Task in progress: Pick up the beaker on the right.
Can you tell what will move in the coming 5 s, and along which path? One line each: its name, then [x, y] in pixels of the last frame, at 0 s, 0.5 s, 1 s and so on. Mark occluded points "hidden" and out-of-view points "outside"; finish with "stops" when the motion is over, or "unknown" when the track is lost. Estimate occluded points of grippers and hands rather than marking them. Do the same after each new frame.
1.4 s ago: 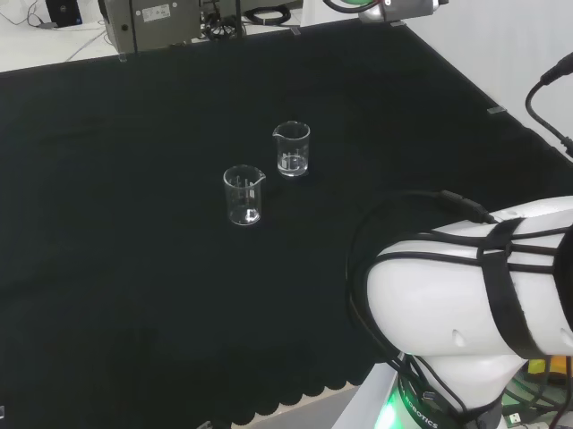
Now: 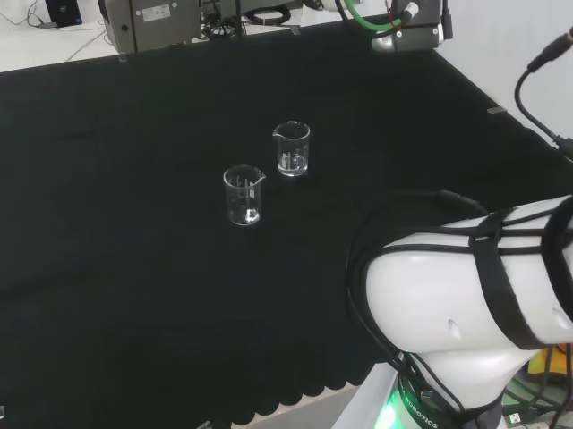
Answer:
robot's hand: outside [323, 12] [329, 65] [319, 68] [311, 103] [306, 114] [296, 120] [296, 134] [287, 136] [284, 139] [284, 142]

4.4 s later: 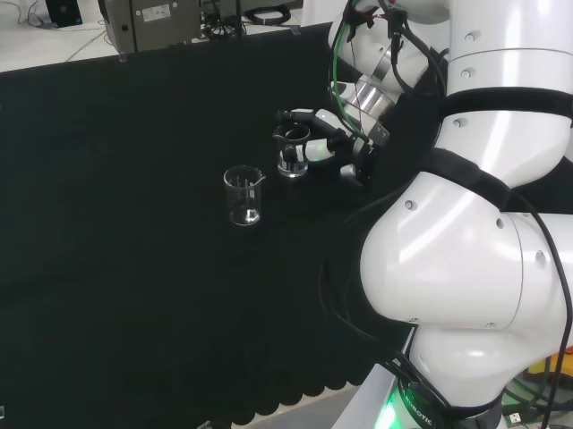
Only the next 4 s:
glass beaker with clear liquid: [292, 150] [291, 150] [290, 150] [289, 150] [289, 150] [288, 151] [288, 145] [291, 128] [295, 112]
robot's hand: [284, 138] [284, 141] [282, 143] [283, 137] [286, 136] [285, 138] [281, 143] [280, 142] [284, 106]

